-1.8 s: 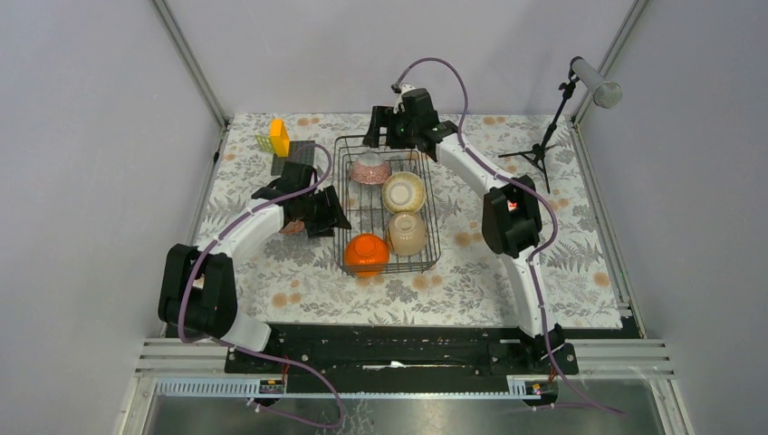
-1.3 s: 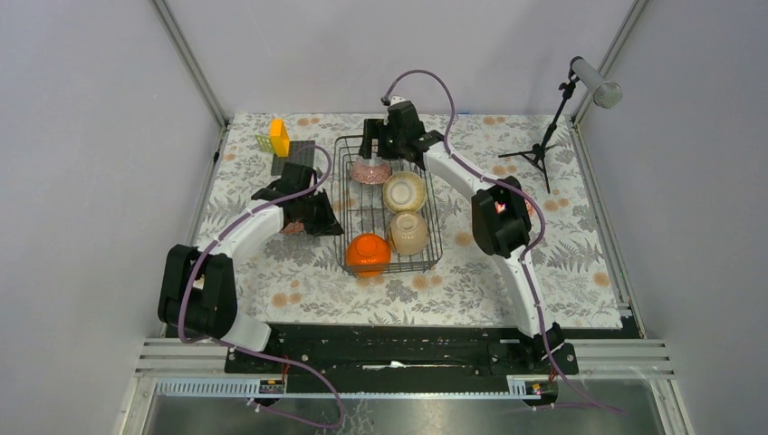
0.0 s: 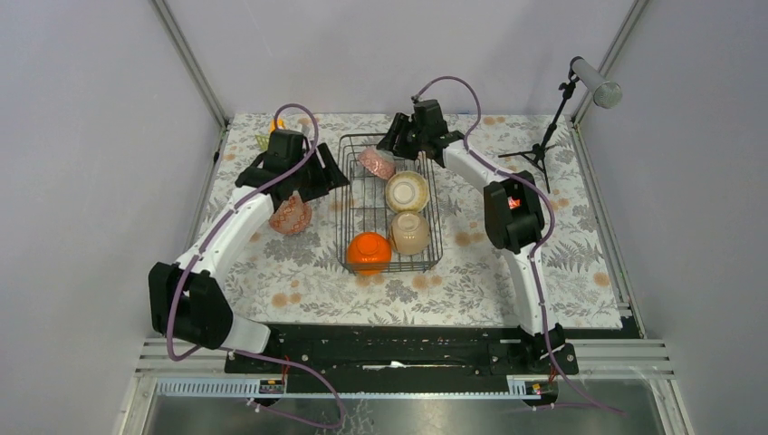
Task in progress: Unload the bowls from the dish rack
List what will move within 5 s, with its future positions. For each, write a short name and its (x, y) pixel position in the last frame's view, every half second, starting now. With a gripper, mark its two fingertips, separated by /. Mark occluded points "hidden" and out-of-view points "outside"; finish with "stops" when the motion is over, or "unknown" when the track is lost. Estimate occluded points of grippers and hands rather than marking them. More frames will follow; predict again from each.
pink patterned bowl: (376, 163) (379, 163) (384, 160) (388, 154) (391, 146) (394, 139) (394, 132) (371, 131) (313, 156) (292, 200) (285, 215)
robot's left gripper: (328, 191)/(348, 182) (351, 170)/(369, 153) (361, 158)/(374, 143) (373, 157)/(381, 147) (387, 139)/(387, 139) (389, 135)/(389, 135) (391, 126)/(391, 126) (376, 122)/(376, 122) (321, 150)/(321, 150) (302, 184)/(302, 184) (297, 200)/(297, 200)
robot's right gripper: (379, 147)/(392, 152) (381, 147)/(393, 152) (386, 144)/(398, 150) (391, 142)/(403, 149) (399, 132)/(405, 136) (404, 123)/(411, 128) (411, 111)/(419, 114) (414, 121)/(423, 125) (416, 128)/(424, 131) (412, 133)/(419, 136) (411, 133)/(419, 136)

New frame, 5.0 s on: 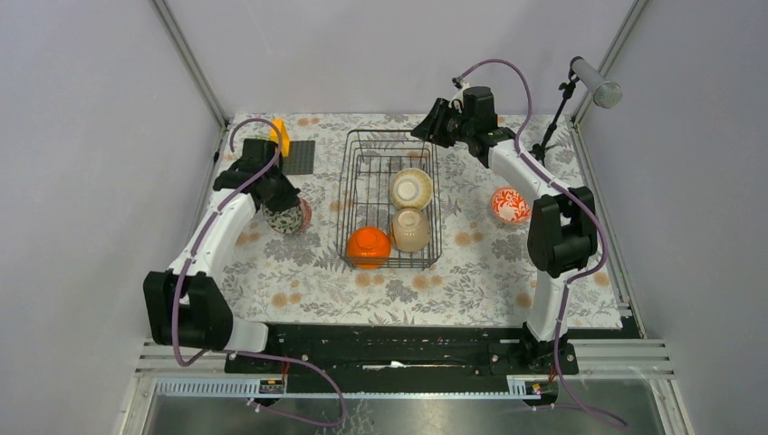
robot's left gripper: (297, 201)/(297, 201) (298, 204)/(298, 204) (300, 203)/(308, 197) (299, 197)/(319, 182) (327, 184)/(352, 170) (328, 183)/(354, 169) (327, 192)/(354, 178) (330, 196)/(357, 181) (332, 193)/(359, 179) (349, 199)/(377, 188) (351, 200)/(378, 189)
robot's right gripper: (411, 133)/(419, 136) (410, 133)/(418, 136) (410, 138)/(421, 142) (394, 165)/(419, 166) (392, 180)/(418, 165) (394, 188)/(416, 170) (393, 186)/(412, 167) (398, 189)/(415, 171) stops

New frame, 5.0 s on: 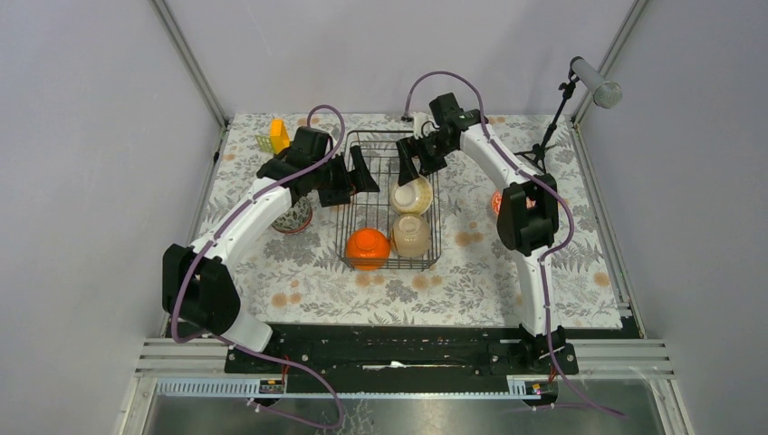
pale yellow patterned bowl: (412, 195) (410, 195) (408, 196) (405, 194) (407, 183) (440, 168) (489, 182) (509, 202) stops
robot's left gripper: (350, 200)/(378, 189) (348, 199)/(376, 188) (347, 197)/(375, 186) (346, 196)/(374, 184) (345, 194)/(372, 182) (344, 185)/(371, 172) stops
robot's right gripper: (399, 185)/(418, 177) (397, 193)/(413, 189) (395, 200)/(405, 199) (392, 199)/(396, 199) (390, 186)/(393, 186) (420, 171)/(426, 169) (478, 186)/(486, 185) (500, 201)/(508, 199) (504, 209)/(512, 207) (497, 207)/(516, 203) (488, 201)/(516, 197)

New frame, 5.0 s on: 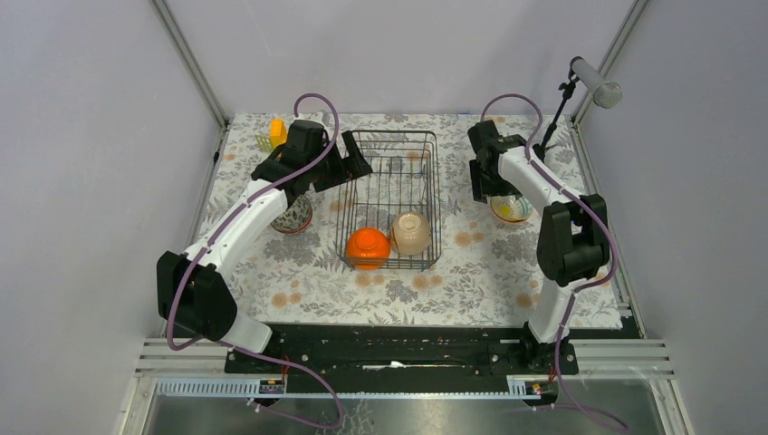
robot's left gripper: (342, 180)/(371, 169) (342, 180)/(371, 169) (347, 191)/(376, 182) (329, 201)/(360, 191) (299, 227)/(327, 209) (305, 234)/(331, 216) (308, 236)/(334, 219) (316, 232)/(342, 216) (335, 213)/(362, 202) (306, 221)/(332, 203) (301, 243)/(325, 222)
robot's right gripper: (488, 201)/(516, 197) (482, 201)/(503, 199) (438, 186)/(460, 182) (388, 218)/(404, 207) (372, 229)/(383, 220) (368, 235)/(375, 228) (372, 221)/(372, 221) (380, 214)/(391, 208) (391, 213)/(417, 198) (374, 240)/(388, 213) (365, 239)/(370, 210)

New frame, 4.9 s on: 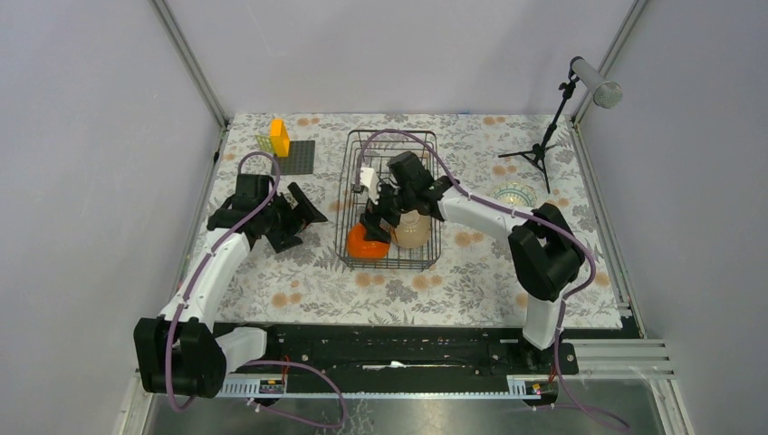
robot's left gripper: (301, 240)/(325, 218) (301, 246)/(325, 225) (302, 246)/(326, 225) (306, 246)/(329, 225) (311, 250)/(333, 228) (314, 239)/(336, 218) (329, 217)/(355, 203) (339, 212)/(365, 204) (345, 211)/(371, 205) (327, 200)/(355, 194) (326, 210)/(354, 203)
robot's right gripper: (365, 239)/(371, 210) (363, 247)/(367, 220) (363, 232)/(365, 223) (367, 225)/(368, 224) (367, 216)/(368, 214) (370, 217)/(374, 211) (377, 232)/(382, 224) (385, 225)/(409, 209) (388, 219)/(416, 218) (379, 231)/(408, 236) (372, 240)/(402, 245)

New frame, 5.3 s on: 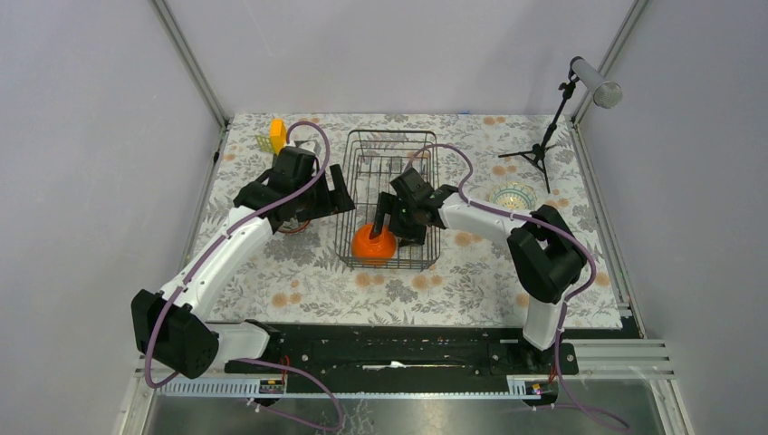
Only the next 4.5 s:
robot's left gripper: (325, 212)/(353, 205) (325, 213)/(354, 206) (324, 217)/(353, 210) (332, 221)/(358, 215) (348, 228)/(366, 224) (352, 232)/(367, 229) (365, 229)/(368, 229) (372, 229)/(373, 228) stops

